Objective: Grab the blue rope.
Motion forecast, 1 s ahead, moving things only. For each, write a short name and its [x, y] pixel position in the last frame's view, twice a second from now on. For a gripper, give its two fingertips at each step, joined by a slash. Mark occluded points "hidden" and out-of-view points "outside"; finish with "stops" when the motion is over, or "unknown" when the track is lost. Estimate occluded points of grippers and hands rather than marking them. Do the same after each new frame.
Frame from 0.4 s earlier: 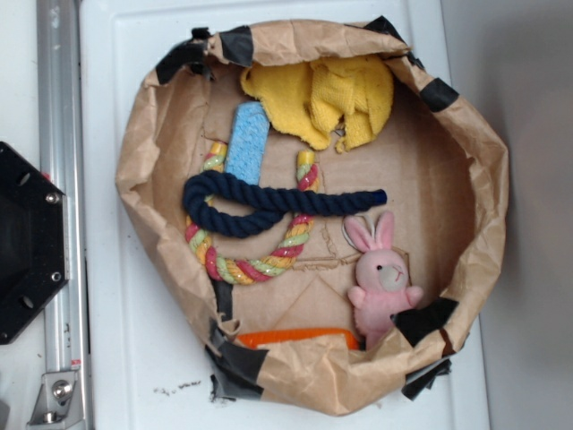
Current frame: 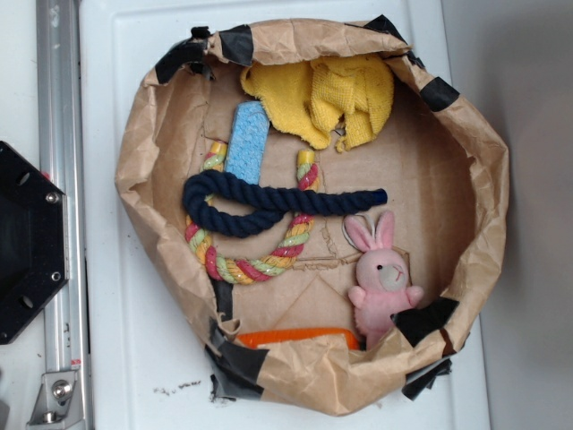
black robot gripper: outside [213, 161]/[288, 174] [236, 158]/[301, 170]

